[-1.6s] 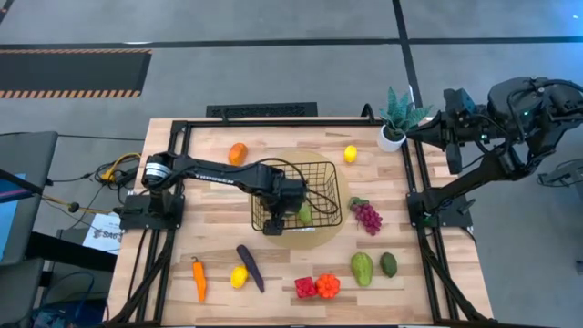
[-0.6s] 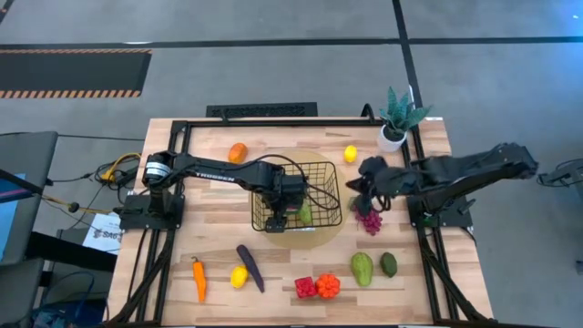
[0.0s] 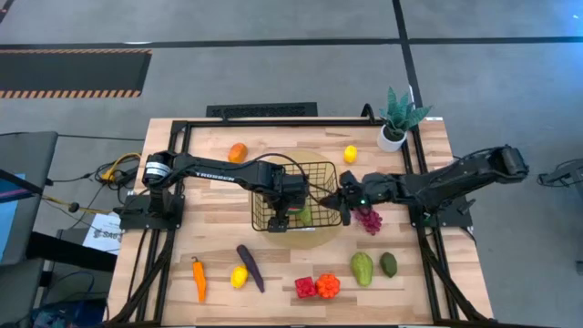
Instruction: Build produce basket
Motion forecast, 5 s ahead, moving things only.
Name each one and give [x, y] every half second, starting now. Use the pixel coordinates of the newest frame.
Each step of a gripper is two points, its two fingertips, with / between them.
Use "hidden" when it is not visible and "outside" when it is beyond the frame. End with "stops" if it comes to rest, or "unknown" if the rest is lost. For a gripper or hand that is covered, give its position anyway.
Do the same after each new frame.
robot's left gripper: [288, 205]/[286, 222] [289, 205]/[287, 222] [300, 195]/[298, 213] [304, 191]/[303, 210] [303, 192]/[302, 211] [298, 198]/[295, 216] [294, 197]/[292, 215] [269, 181]/[271, 201] [226, 160]/[239, 177] [221, 177]/[234, 192] [224, 178]/[237, 192]
robot's right gripper: [317, 202]/[317, 202] [306, 200]/[306, 200] [314, 193]/[314, 193] [315, 192]/[315, 192] [318, 193]/[318, 193] [334, 182]/[334, 182] [356, 189]/[356, 189] [367, 199]/[367, 199] [371, 200]/[371, 200] [373, 199]/[374, 198] [380, 204]/[388, 199]

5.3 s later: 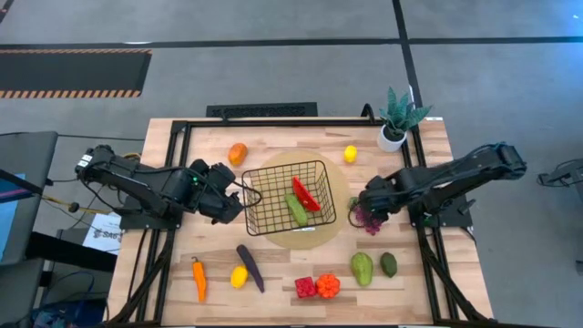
purple grape bunch: [366, 215] [366, 215] [367, 218] [363, 211] [345, 178] [304, 182] [284, 197] [280, 202] stops
robot's right gripper: [378, 213]/[389, 204] [369, 213]/[379, 205] [367, 219]/[373, 214] [367, 209]/[367, 208] [362, 173]/[362, 173] [310, 180]/[310, 180] [290, 195]/[290, 195] [285, 202]/[285, 202] [280, 199]/[280, 199] [277, 193]/[277, 193] [281, 205]/[281, 205]

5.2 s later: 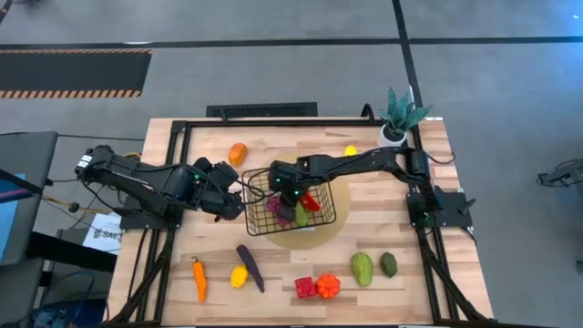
robot's left gripper: [228, 176]/[240, 191] [228, 176]/[240, 191] [228, 176]/[240, 191] [228, 177]/[239, 194] [227, 179]/[239, 194] [240, 218]/[243, 238] [217, 233]/[231, 243] [186, 277]/[201, 279] [190, 286]/[205, 287] [192, 294]/[206, 294] [205, 286]/[209, 287]
robot's right gripper: [281, 206]/[281, 205] [280, 210]/[282, 203] [313, 206]/[316, 196] [331, 225]/[337, 215] [343, 182]/[350, 174] [360, 161]/[366, 152] [360, 159]/[365, 150] [357, 157]/[361, 147] [354, 161]/[358, 150] stops

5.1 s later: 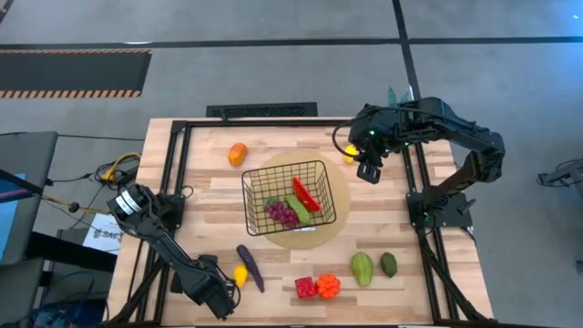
long orange pepper: hidden hidden [254, 191] [278, 175] [278, 181] [277, 186] [275, 191] [276, 192] [279, 191] [281, 189] [284, 191]
robot's left gripper: [207, 286]/[209, 286] [204, 256]/[205, 256] [251, 193]/[252, 194] [274, 175]/[275, 176] [272, 199]/[272, 200] [270, 199]/[270, 200] [266, 200]/[266, 201] [273, 202]/[273, 203] [273, 200]/[273, 202] [273, 196]/[274, 199] [278, 199]/[278, 203]
robot's right gripper: [354, 161]/[357, 151] [355, 161]/[357, 151] [355, 157]/[357, 150] [358, 148]/[358, 148] [359, 142]/[359, 141] stops

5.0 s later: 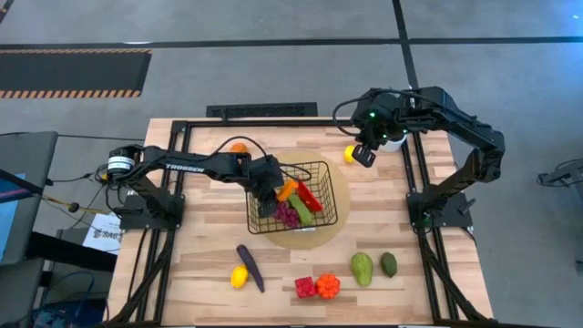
black wire basket: [291, 198] [291, 198] [291, 198] [297, 200] [301, 203] [302, 204] [302, 204] [302, 204] [301, 204] [298, 205] [296, 205]
purple grape bunch: [284, 213] [284, 213] [283, 212] [292, 213] [296, 216] [296, 218] stops
long orange pepper: [284, 191] [282, 196] [281, 190] [279, 195] [277, 200] [277, 202] [277, 202] [277, 202] [276, 202] [273, 203] [271, 203]
robot's left gripper: [278, 199]/[278, 203] [277, 196]/[278, 200] [276, 190]/[276, 193] [280, 194]/[281, 200] [292, 188]/[293, 194] [275, 181]/[276, 183] [233, 189]/[233, 189] [209, 198]/[209, 198] stops
robot's right gripper: [356, 140]/[356, 140] [356, 140]/[356, 140] [355, 140]/[355, 140] [355, 140]/[355, 140] [355, 140]/[355, 140] [355, 142]/[356, 141] [348, 148]/[350, 144] [334, 167]/[339, 159] [333, 174]/[339, 167] [334, 182]/[340, 175] [336, 180]/[341, 173]

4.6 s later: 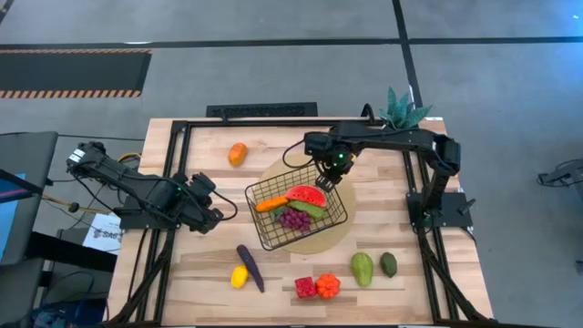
robot's left gripper: [210, 198]/[210, 198] [211, 199]/[211, 199] [211, 199]/[211, 199] [213, 198]/[213, 198] [214, 193]/[214, 193] [222, 200]/[223, 205] [231, 197]/[233, 202] [231, 164]/[237, 171] [222, 148]/[234, 155] [222, 143]/[233, 149] [227, 158]/[239, 168]
robot's right gripper: [334, 182]/[339, 175] [330, 179]/[335, 172] [324, 182]/[329, 176] [328, 177]/[333, 171] [319, 176]/[323, 170] [322, 196]/[325, 189] [322, 209]/[324, 202] [324, 202]/[326, 194] [330, 200]/[332, 192] stops

